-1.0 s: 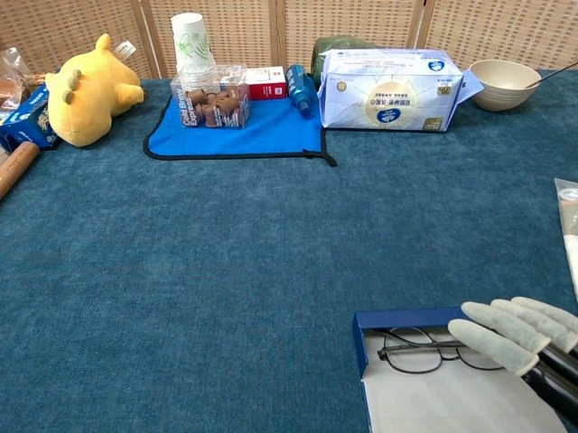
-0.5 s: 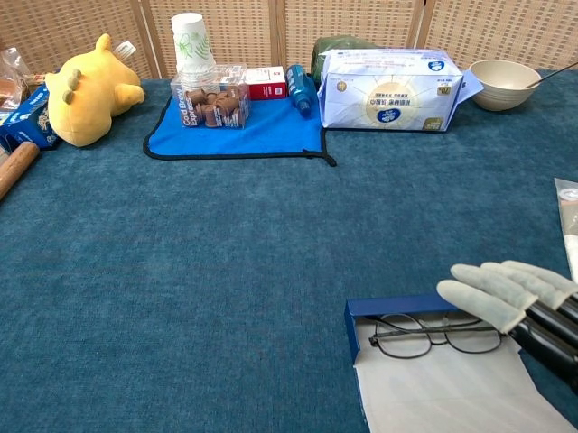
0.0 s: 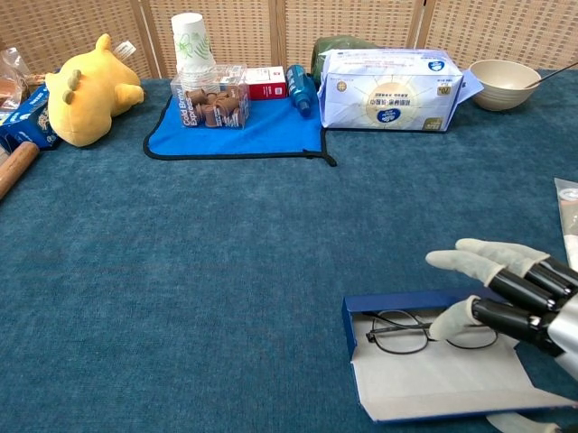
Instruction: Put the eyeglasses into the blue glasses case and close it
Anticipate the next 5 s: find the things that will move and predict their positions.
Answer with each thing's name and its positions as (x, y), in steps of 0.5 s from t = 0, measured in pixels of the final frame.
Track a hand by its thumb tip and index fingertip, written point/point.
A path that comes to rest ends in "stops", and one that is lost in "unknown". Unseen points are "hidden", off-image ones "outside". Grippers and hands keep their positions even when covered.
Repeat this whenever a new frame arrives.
blue glasses case: (443, 354) (436, 345) (428, 336) (414, 319) (398, 307) (399, 308) (398, 303) (397, 302) stops
black-framed eyeglasses: (433, 330) (431, 329) (424, 322) (409, 314) (396, 307) hidden hidden hidden hidden hidden hidden
silver five-fingered robot hand: (490, 418)/(433, 334) (464, 397)/(426, 361) (450, 392)/(440, 379) (433, 364)/(424, 353) (412, 324)/(387, 303) (396, 303)/(354, 270) (390, 290)/(344, 250) (396, 283)/(329, 223) (428, 327)/(335, 247) (422, 329)/(331, 258) (415, 324)/(333, 261)

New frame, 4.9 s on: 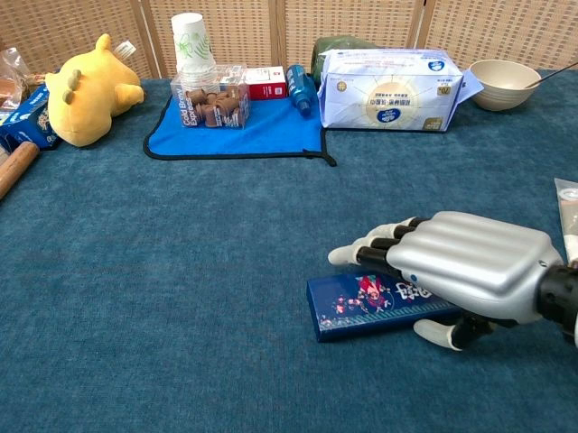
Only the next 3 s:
blue glasses case: (396, 300) (392, 297) (387, 217) (385, 206) (377, 212) stops
silver five-fingered robot hand: (417, 326)/(331, 258) (405, 317)/(337, 272) (397, 235)/(340, 189) (396, 214)/(343, 163) (435, 197)/(382, 130) (537, 163)/(499, 93) outside

